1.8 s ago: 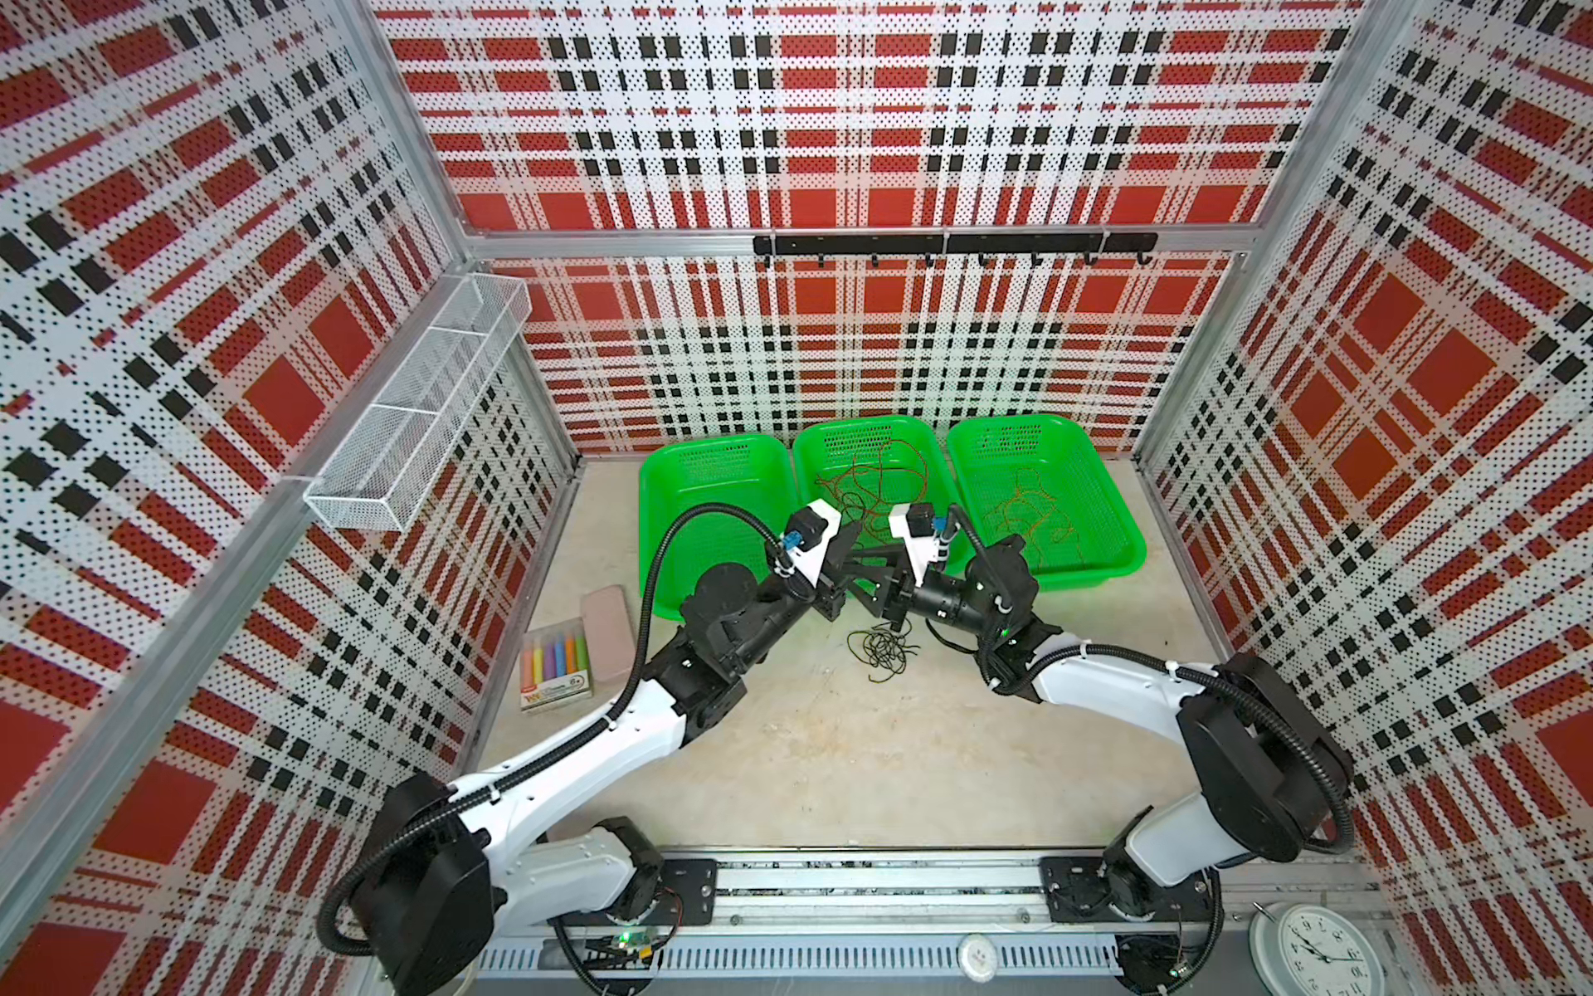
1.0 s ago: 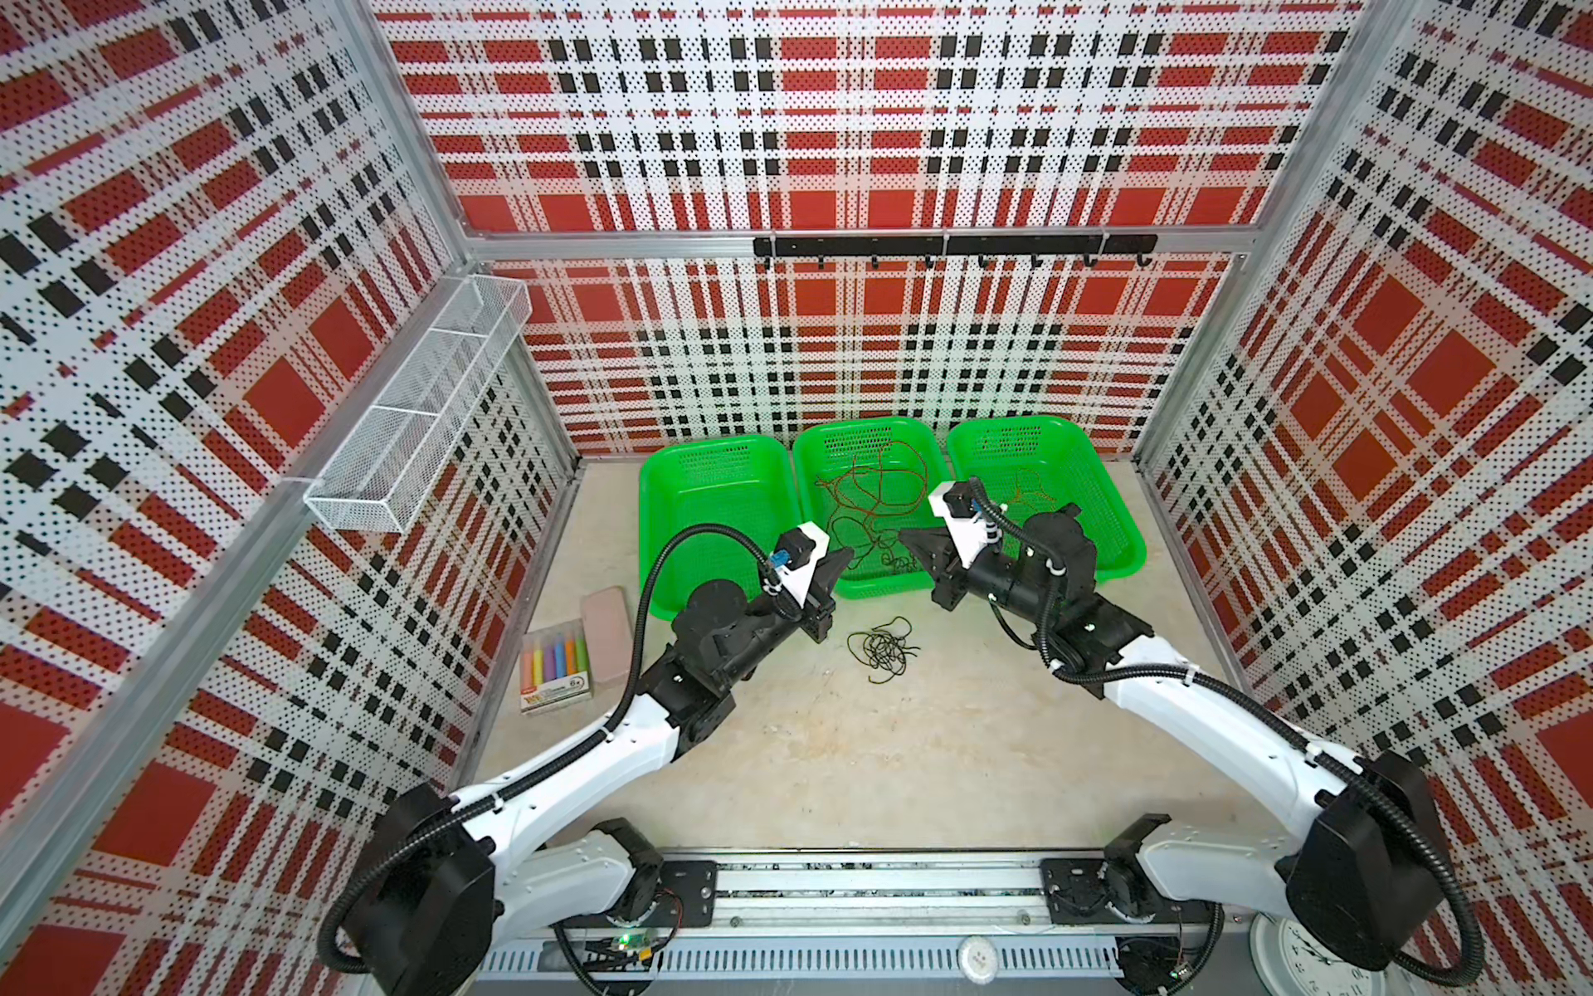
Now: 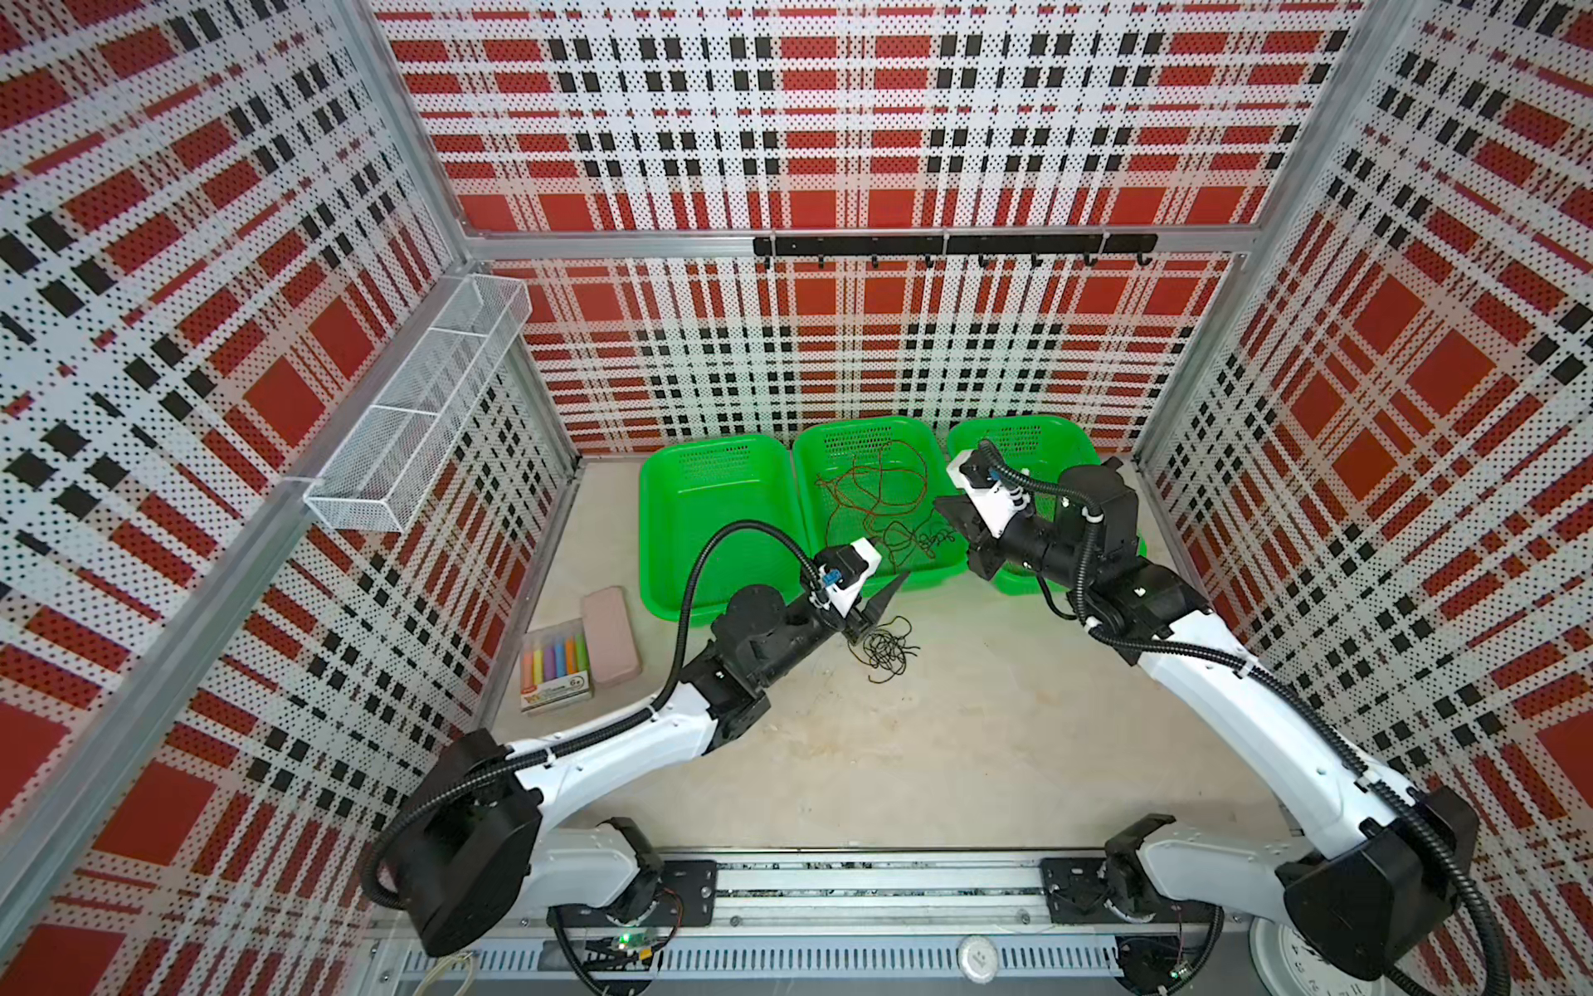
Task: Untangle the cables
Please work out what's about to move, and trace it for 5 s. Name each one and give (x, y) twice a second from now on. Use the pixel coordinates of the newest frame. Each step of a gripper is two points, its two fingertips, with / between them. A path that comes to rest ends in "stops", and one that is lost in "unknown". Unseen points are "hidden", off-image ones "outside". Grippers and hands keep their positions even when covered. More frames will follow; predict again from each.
black cable: (916, 545) (912, 554) (912, 561) (915, 566) (909, 567) (886, 550) (889, 510) (884, 503) (811, 493) (757, 515) (759, 545)
robot's left gripper: (878, 539)/(906, 570) (868, 530)/(885, 551) (887, 539)/(898, 560) (887, 547)/(900, 574) (899, 564)/(900, 566) (833, 500)/(834, 501) (862, 422)/(863, 424) (885, 384)/(886, 385) (768, 322)/(770, 322) (710, 399)/(712, 399) (707, 462)/(745, 470)
robot's right gripper: (935, 504)/(937, 502) (930, 518)/(931, 516) (924, 524)/(925, 522) (922, 524)/(923, 522) (919, 528)/(920, 526) (931, 541)/(932, 539) (924, 555)/(929, 550) (911, 560)/(917, 554) (858, 562)/(860, 559) (787, 526)/(790, 524) (865, 541)/(880, 533)

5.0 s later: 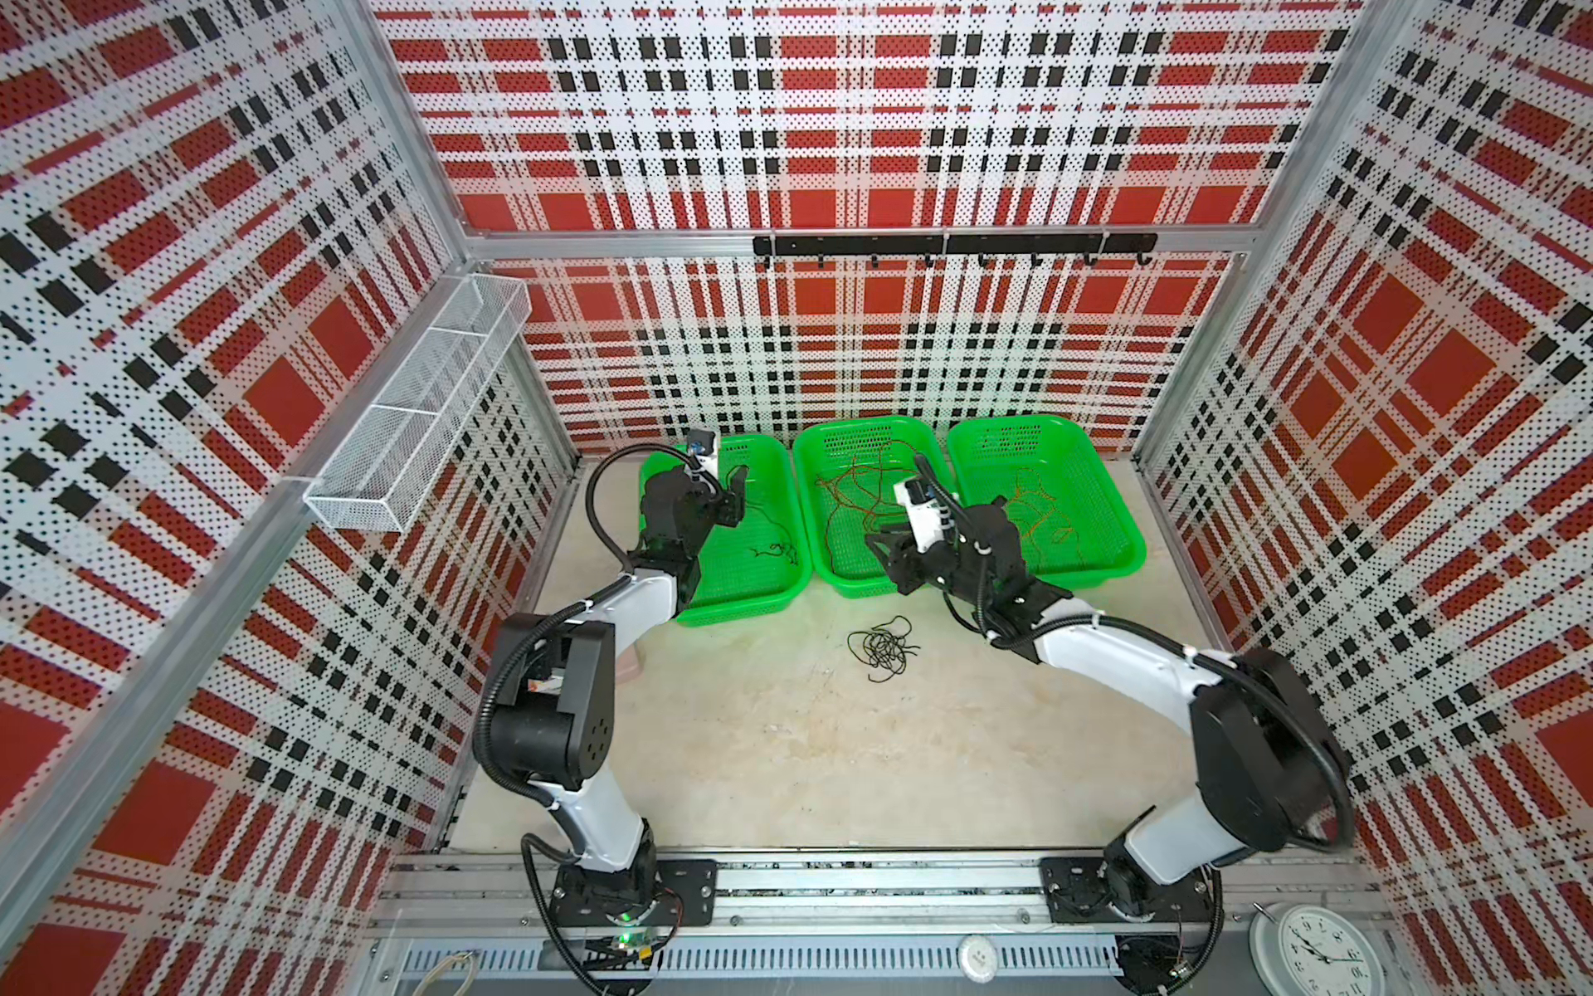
black cable: (881, 647) (881, 647) (879, 647) (883, 635) (885, 630) (894, 616) (899, 611) (900, 593) (897, 578) (905, 591) (889, 558)
black cable: (884, 652) (884, 652) (881, 652) (883, 638) (884, 637) (890, 631) (894, 641) (895, 642) (885, 643) (903, 639) (883, 605)
robot's left gripper: (707, 462)/(745, 469) (663, 465)/(730, 472) (723, 495)/(783, 517) (809, 583)/(846, 602) (821, 637)/(856, 661) (835, 616)/(870, 646) (886, 552)/(929, 598) (942, 562)/(943, 563) (938, 535)/(939, 536) (931, 487)/(932, 488) (913, 441)/(914, 441)
robot's right gripper: (865, 541)/(879, 533) (896, 643)/(915, 634) (894, 652)/(897, 651) (899, 630)/(900, 630) (914, 600)/(915, 599) (934, 521)/(936, 520) (936, 481)/(937, 479) (959, 456)/(961, 455) (961, 445)/(962, 444) (1001, 508)/(1045, 494) (970, 630)/(1006, 617)

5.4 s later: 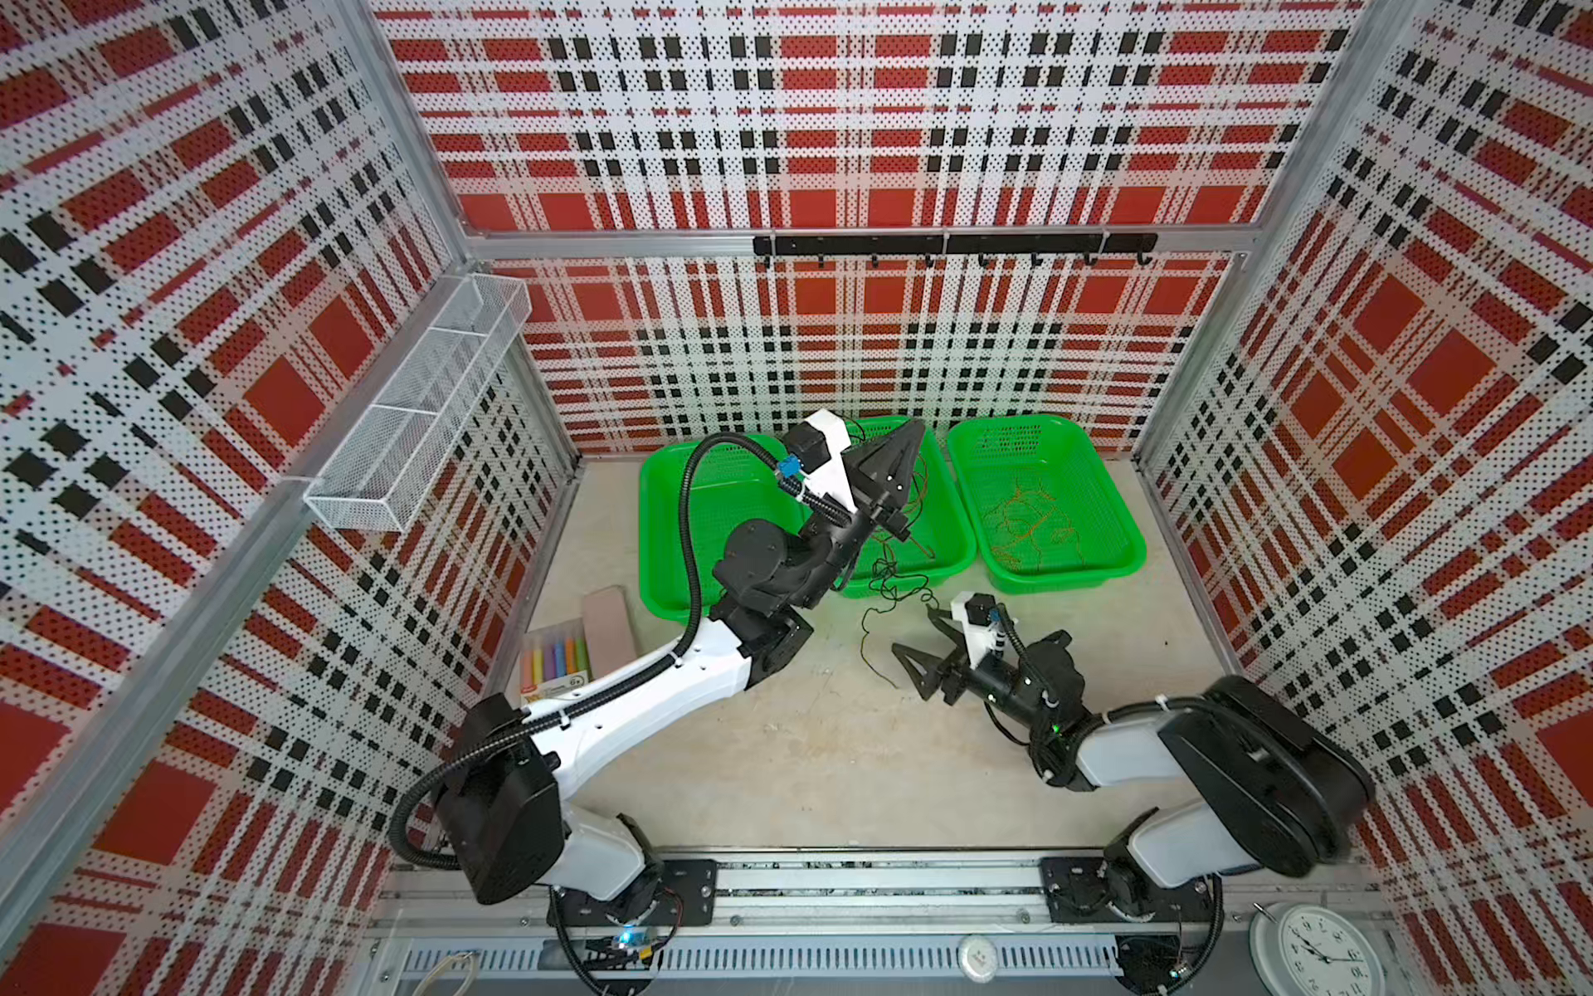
black cable: (891, 540) (891, 523) (886, 513) (859, 463) (782, 510) (767, 478) (742, 476) (720, 473) (699, 471) (712, 482) (734, 496)
black cable: (891, 595) (889, 585) (899, 575) (951, 535) (936, 590) (971, 578) (983, 580) (1026, 593) (1069, 605) (1052, 613) (1020, 620)
robot's left gripper: (918, 424)/(920, 425) (924, 409)/(926, 410) (907, 397)/(908, 398) (772, 336)/(773, 337) (679, 341)/(681, 342) (609, 345)/(611, 345) (564, 345)/(566, 345) (604, 331)/(605, 331) (684, 353)/(685, 354) (730, 417)/(731, 417) (736, 468)/(768, 465)
robot's right gripper: (894, 648)/(927, 616) (872, 600)/(897, 571) (898, 576)/(900, 575) (1011, 566)/(1013, 566) (1060, 618)/(1062, 619) (1092, 635)/(1094, 635) (1124, 644)/(1126, 645) (1127, 646)/(1129, 646) (1106, 571)/(1108, 572) (1089, 522)/(1091, 521) (1076, 525)/(1078, 524)

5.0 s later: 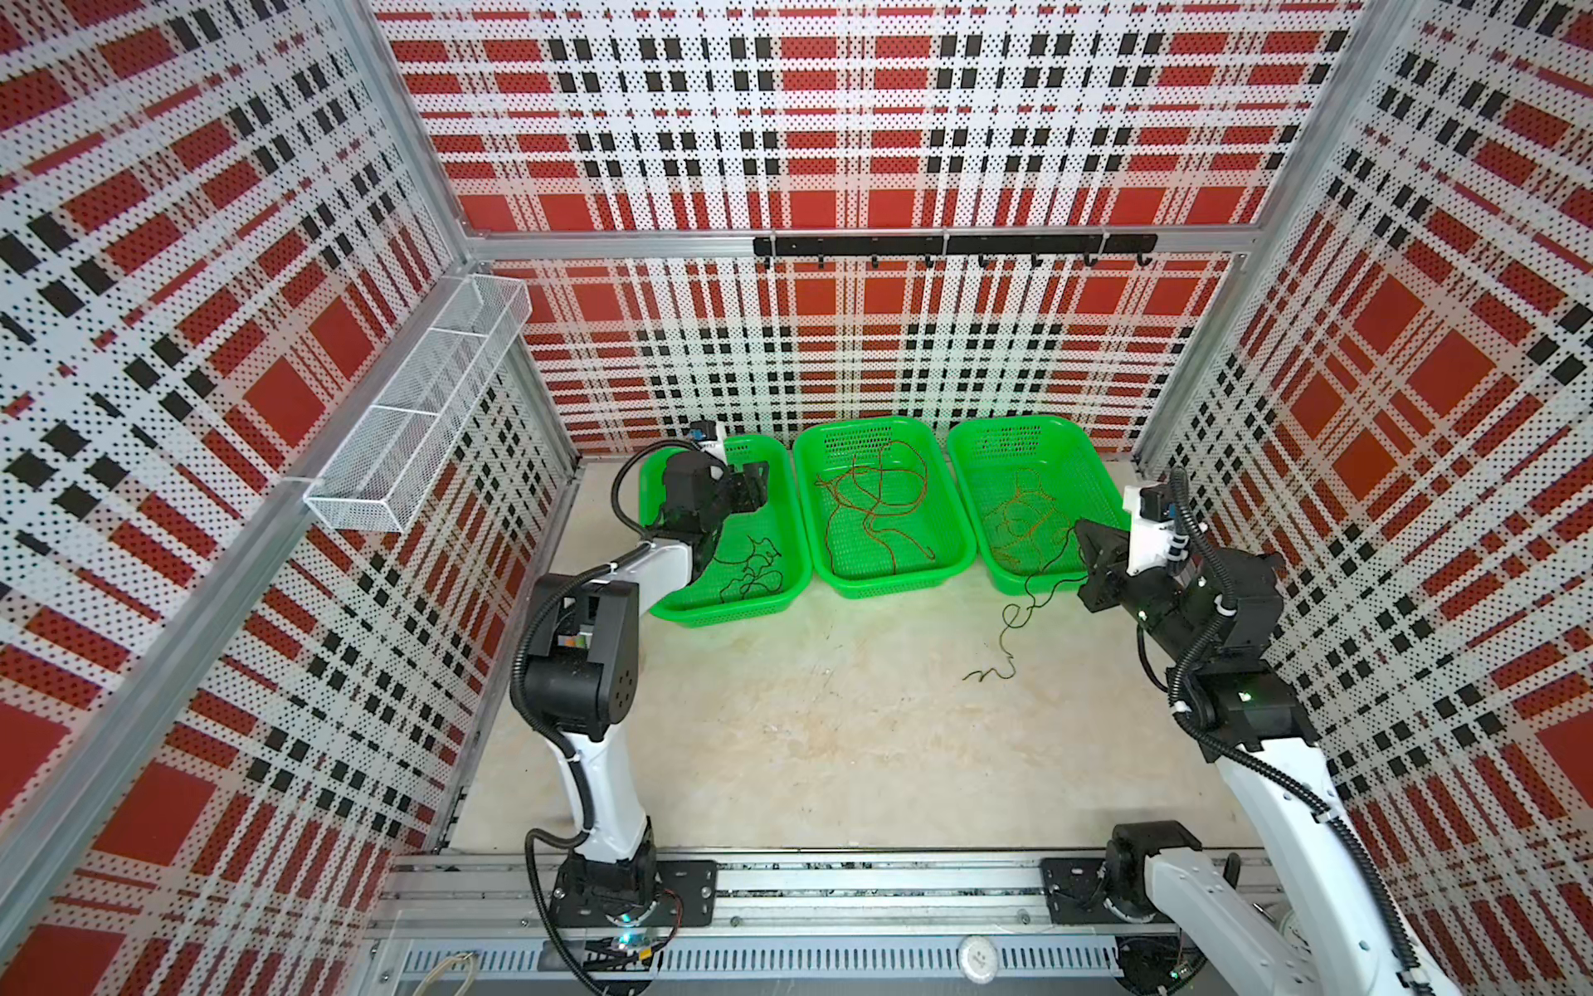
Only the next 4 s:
black cable: (1020, 620) (947, 576) (873, 532) (804, 509) (759, 529) (741, 562) (732, 580) stops
robot's left gripper: (736, 468)/(768, 465) (711, 479)/(756, 476) (673, 443)/(720, 443) (621, 493)/(666, 488) (620, 512)/(667, 506) (627, 521)/(681, 515) (629, 579)/(680, 570) (618, 604)/(672, 595) (612, 595)/(670, 585)
robot's right gripper: (1076, 525)/(1078, 524) (1059, 515)/(1061, 514) (943, 429)/(944, 428) (786, 350)/(787, 349) (747, 466)/(762, 446) (764, 459)/(803, 413) (889, 505)/(946, 466) (1061, 629)/(1128, 635) (1040, 599)/(1099, 596)

